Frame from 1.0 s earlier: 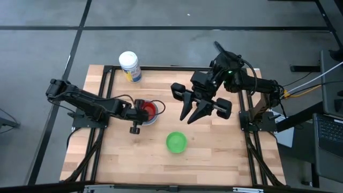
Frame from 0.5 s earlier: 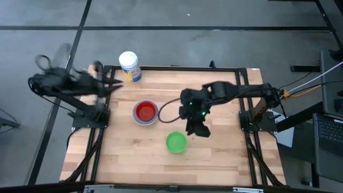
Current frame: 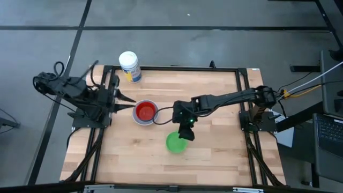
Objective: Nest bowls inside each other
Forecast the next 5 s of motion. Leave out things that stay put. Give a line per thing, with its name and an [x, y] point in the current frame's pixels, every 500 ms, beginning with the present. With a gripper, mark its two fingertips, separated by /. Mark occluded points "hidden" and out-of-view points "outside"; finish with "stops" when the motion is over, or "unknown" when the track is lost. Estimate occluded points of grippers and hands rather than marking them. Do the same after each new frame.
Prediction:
green bowl: [176, 142] [176, 142] [176, 142] [176, 142] [176, 142] [176, 142] [176, 142] [173, 123] [150, 110] [146, 110] [149, 108]
robot's left gripper: [136, 102]/[135, 105] [135, 129]/[134, 130] [155, 137]/[154, 139] [168, 132]/[167, 135] [175, 130]/[175, 133] [176, 132]/[175, 135] [177, 132]/[176, 135] [175, 115]/[175, 115] [146, 98]/[146, 98] [144, 104]/[144, 104] [147, 99]/[148, 100]
robot's right gripper: [179, 139]/[179, 134] [178, 126]/[177, 122] [200, 106]/[196, 101] [206, 109]/[201, 104] [213, 108]/[208, 103] [214, 109]/[209, 103] [214, 109]/[209, 103] [214, 109]/[209, 104] [211, 109]/[208, 103] stops

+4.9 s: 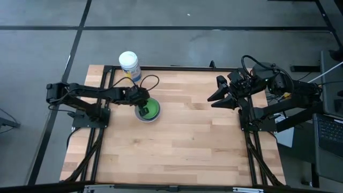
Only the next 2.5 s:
robot's left gripper: [147, 100]/[147, 101] [148, 99]/[149, 101] [144, 92]/[145, 94] [126, 88]/[126, 89] [126, 99]/[126, 100] [135, 101]/[135, 102]
robot's right gripper: [211, 106]/[207, 101] [212, 109]/[208, 104] [210, 111]/[207, 105] [219, 105]/[217, 101] [214, 114]/[213, 111] [215, 114]/[214, 111]

